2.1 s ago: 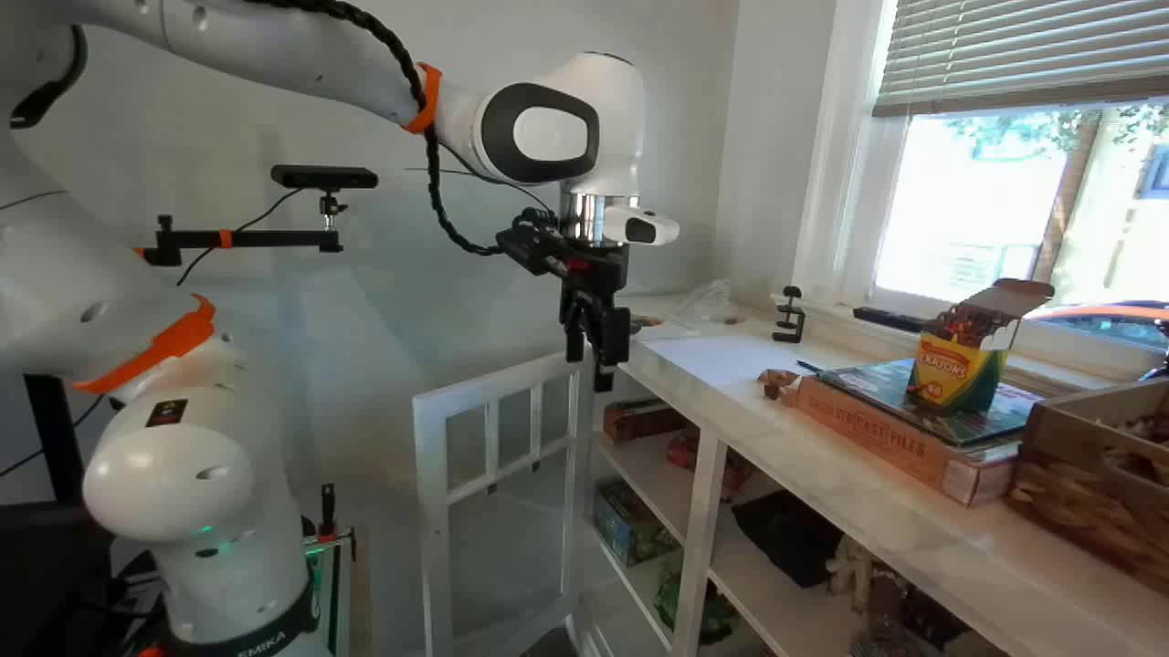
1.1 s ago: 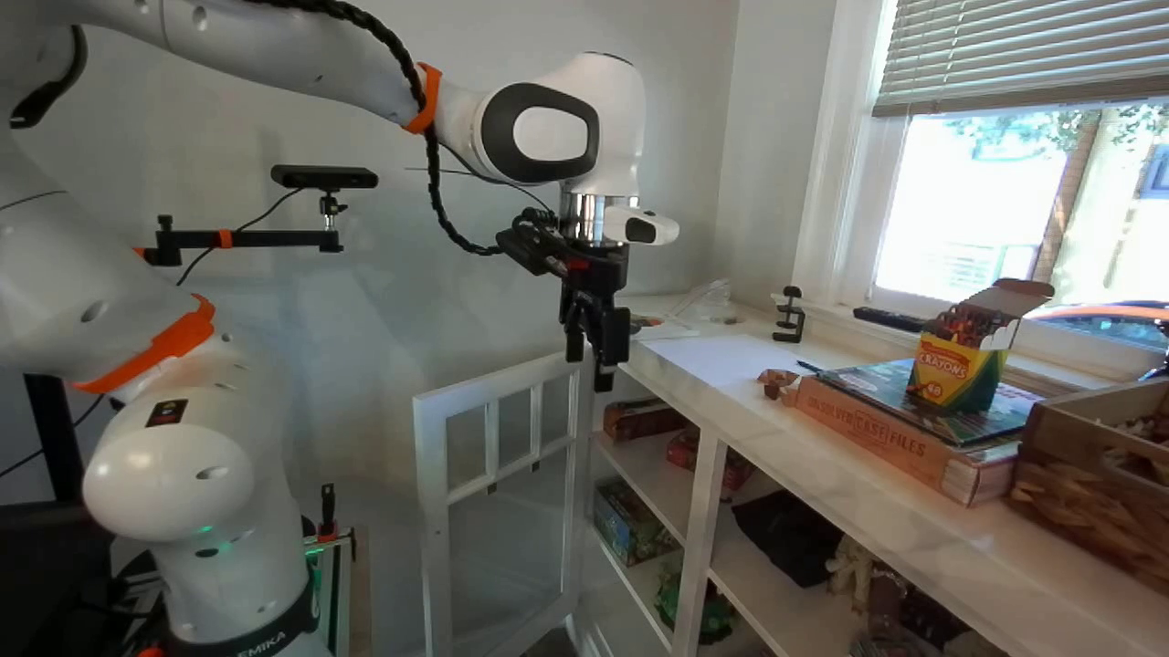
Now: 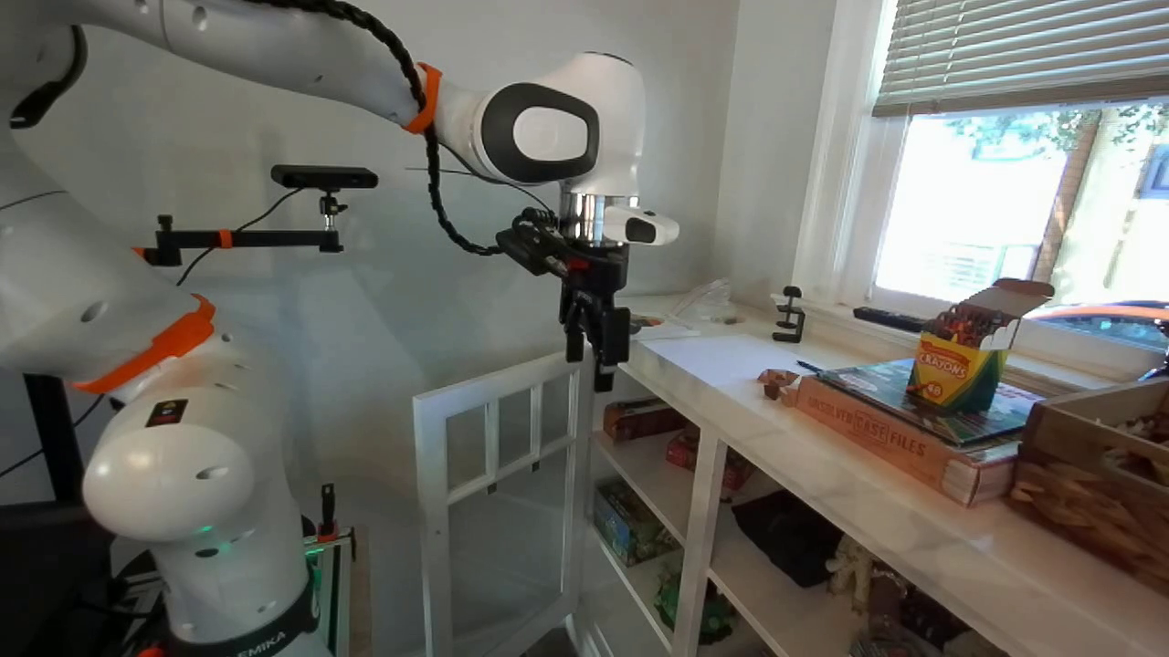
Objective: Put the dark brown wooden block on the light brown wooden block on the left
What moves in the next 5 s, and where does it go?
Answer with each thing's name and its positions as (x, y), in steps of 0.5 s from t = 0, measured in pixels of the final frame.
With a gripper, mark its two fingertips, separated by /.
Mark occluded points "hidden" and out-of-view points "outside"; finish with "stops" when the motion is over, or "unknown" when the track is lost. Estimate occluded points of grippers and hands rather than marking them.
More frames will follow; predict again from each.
gripper: (603, 392)/(576, 365) (603, 392)/(590, 365) (656, 356)/(638, 331) (657, 356)/(638, 331) (657, 356)/(638, 331) (657, 356)/(638, 331) (657, 356)/(638, 331) (691, 335)/(664, 312) (722, 309)/(680, 293) (746, 329)/(701, 315) (760, 348)/(712, 336)

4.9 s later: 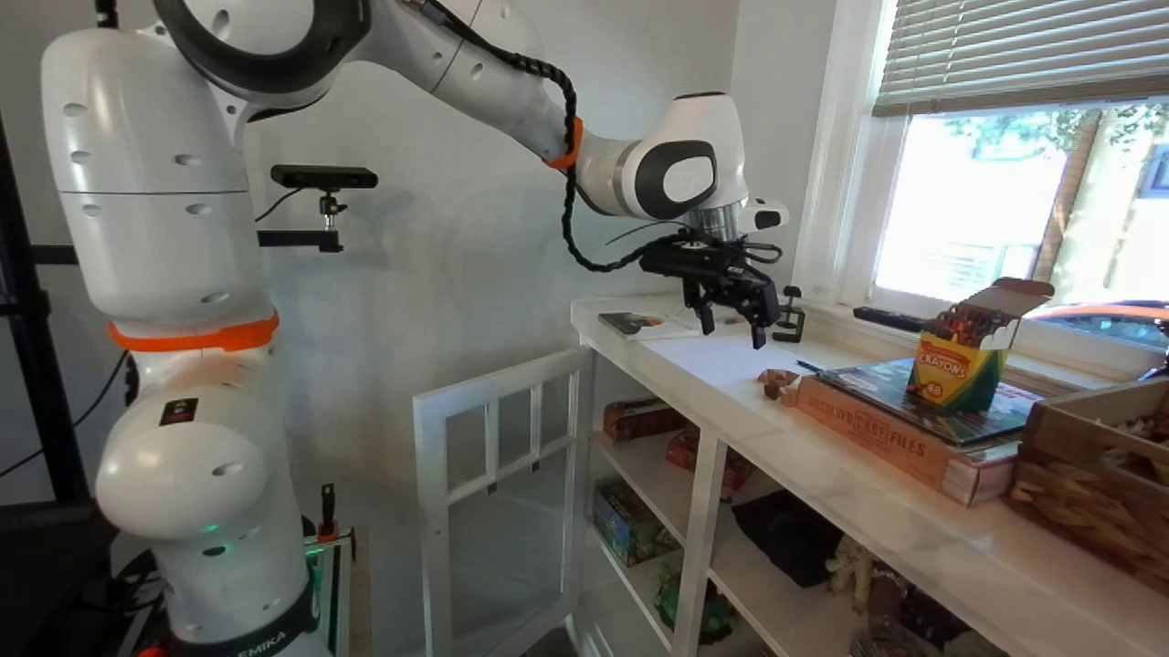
gripper: (759, 347)/(712, 335) (761, 348)/(714, 335) (760, 352)/(717, 339) (781, 359)/(737, 346) (784, 371)/(745, 355) (796, 373)/(756, 356) (800, 374)/(755, 361) (800, 375)/(752, 364) (790, 386)/(759, 379) (779, 380)/(774, 379) (778, 376)/(777, 376)

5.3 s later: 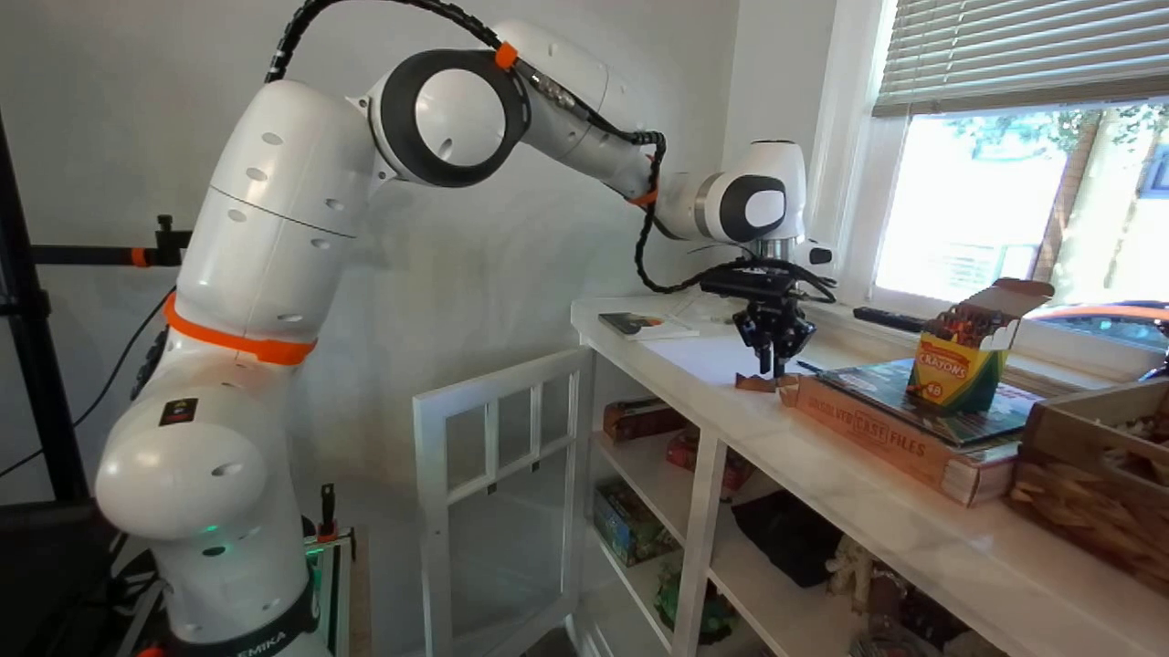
dark brown wooden block: (756, 383) (756, 383) (756, 383) (756, 383) (756, 383) (768, 372) (779, 361) (789, 355) (795, 358) stops
gripper: (780, 377)/(769, 374) (772, 378)/(739, 364) (753, 371)/(724, 353) (757, 374)/(734, 355) (761, 383)/(745, 368) (760, 384)/(753, 378) (787, 371)/(780, 365) (794, 357)/(787, 352) (800, 363)/(792, 357) (805, 367)/(797, 361) (808, 369)/(800, 364)

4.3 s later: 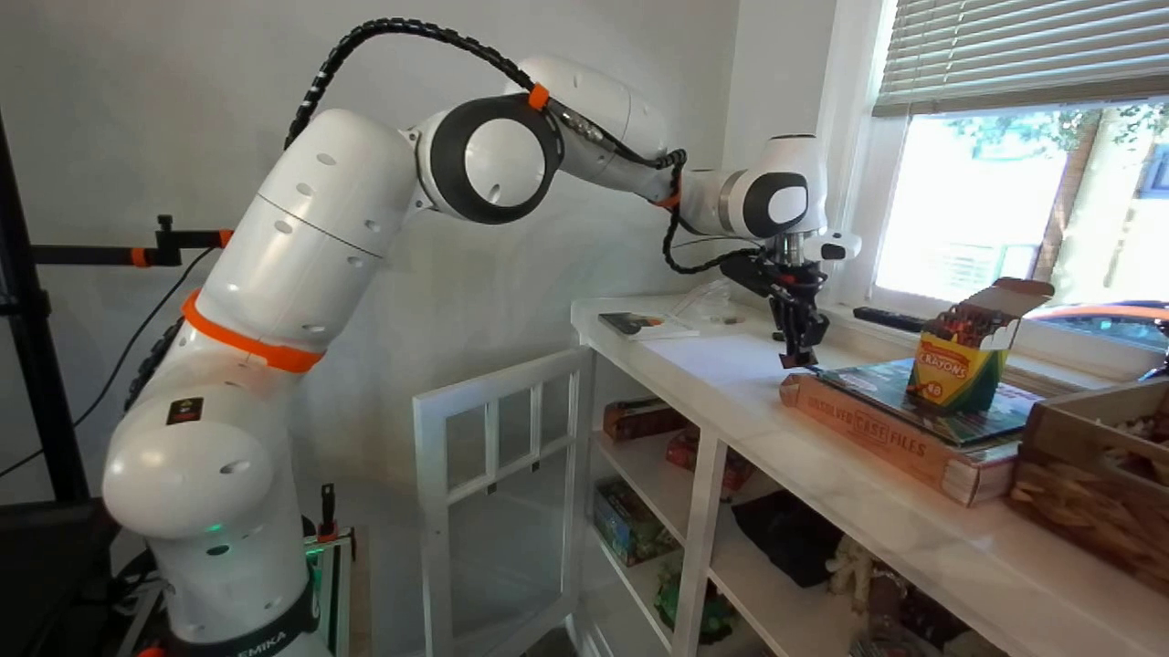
gripper: (804, 365)/(796, 359) (807, 369)/(799, 364) (809, 370)/(801, 365) (811, 371)/(800, 364) (821, 372)/(792, 354) (823, 370)/(791, 352) (813, 366)/(782, 349) (797, 362)/(777, 352) stops

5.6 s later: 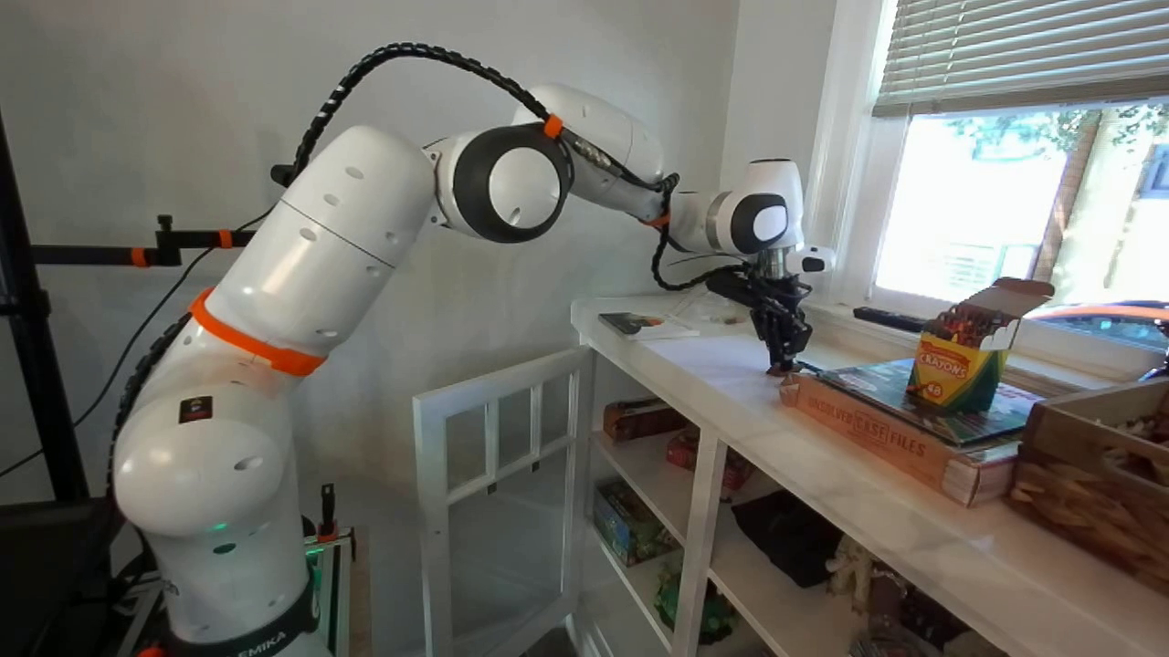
gripper: (789, 371)/(778, 366) (790, 371)/(782, 367) (808, 361)/(799, 356) (807, 362)/(798, 358) (806, 366)/(797, 362) (802, 372)/(792, 367) (809, 374)/(782, 362) (806, 370)/(773, 355) (796, 367)/(763, 350) (772, 366)/(741, 344) (757, 366)/(725, 343)

